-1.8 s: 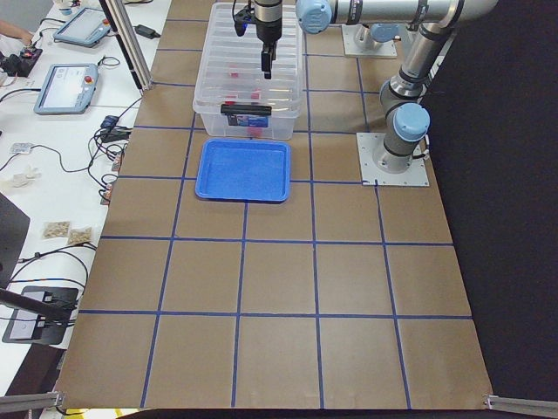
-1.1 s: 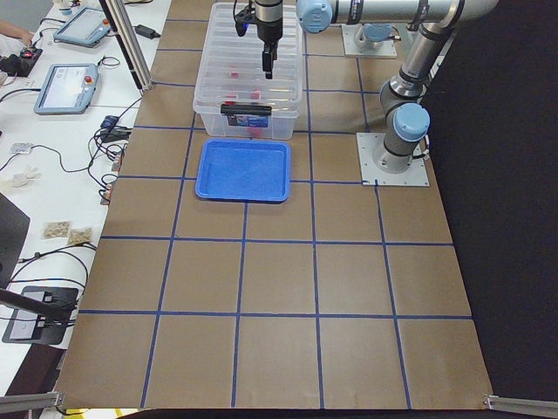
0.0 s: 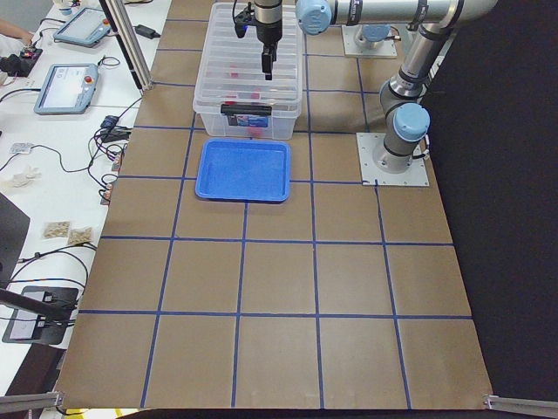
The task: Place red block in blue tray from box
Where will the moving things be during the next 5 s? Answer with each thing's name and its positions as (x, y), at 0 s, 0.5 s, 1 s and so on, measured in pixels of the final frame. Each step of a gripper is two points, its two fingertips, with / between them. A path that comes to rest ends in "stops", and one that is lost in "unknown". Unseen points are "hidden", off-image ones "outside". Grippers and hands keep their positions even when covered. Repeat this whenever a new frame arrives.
clear plastic box lid: (251, 50) (251, 49) (252, 41) (253, 33) (254, 25) (255, 21) (256, 18) stops
robot's left gripper: (269, 81)/(273, 63) (269, 82)/(273, 65) (268, 82)/(273, 65) (268, 83)/(272, 66) (266, 87)/(269, 69) (263, 89)/(267, 71) (263, 93)/(266, 76) (264, 100)/(266, 87) (262, 107)/(264, 94) (261, 113)/(263, 99) (260, 117)/(261, 104)
robot's right gripper: (261, 11)/outside (259, 11)/(260, 0) (259, 6)/outside outside outside outside outside outside outside outside outside

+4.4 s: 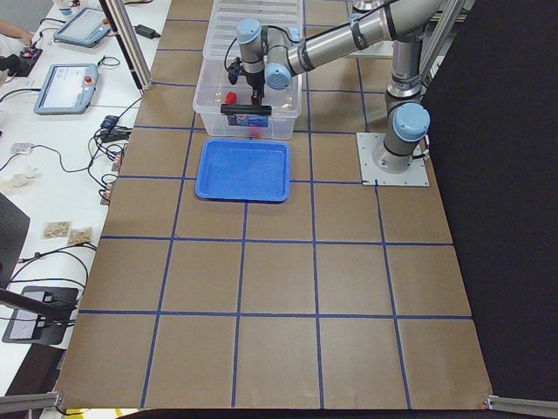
red block: hidden hidden hidden hidden hidden hidden hidden hidden hidden (228, 143) (235, 166)
robot's left gripper: (261, 112)/(263, 99) (260, 117)/(261, 103) (260, 121)/(261, 107) (261, 123)/(262, 110) (262, 122)/(263, 113) (262, 120)/(262, 115) (253, 108)/(253, 103) (240, 88)/(240, 84) (234, 121)/(234, 115) (240, 161)/(240, 154) (246, 174)/(247, 168)

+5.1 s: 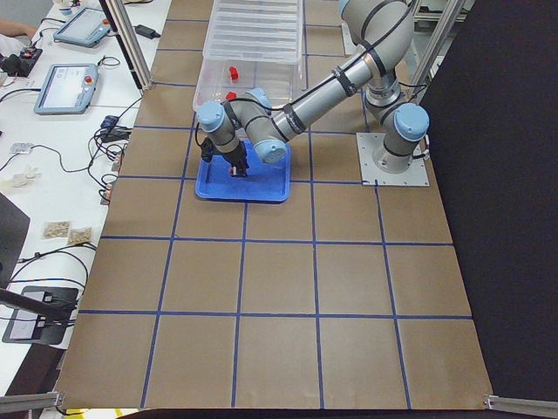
robot's left gripper: (247, 176)/(248, 170) (249, 180)/(250, 173) (240, 179)/(245, 158) (234, 151)/(237, 129) (241, 113)/(245, 93) (248, 90)/(252, 72) (259, 85)/(263, 67) stops

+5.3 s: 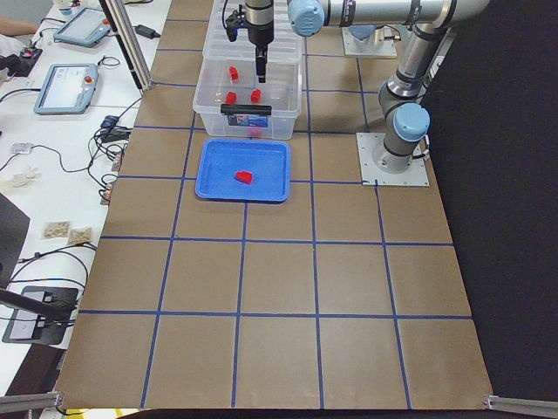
clear plastic box lid: (256, 14) (256, 14) (256, 15) (256, 18) (256, 21) (255, 26) (254, 32) (253, 39) (251, 49) (251, 52) (250, 56)
robot's right gripper: outside outside outside outside outside outside outside outside (262, 6)/outside (261, 10)/(262, 1) (258, 6)/outside

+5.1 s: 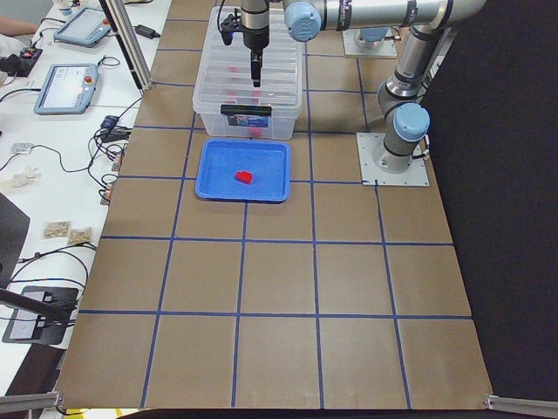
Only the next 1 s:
robot's right gripper: (258, 3)/outside outside outside

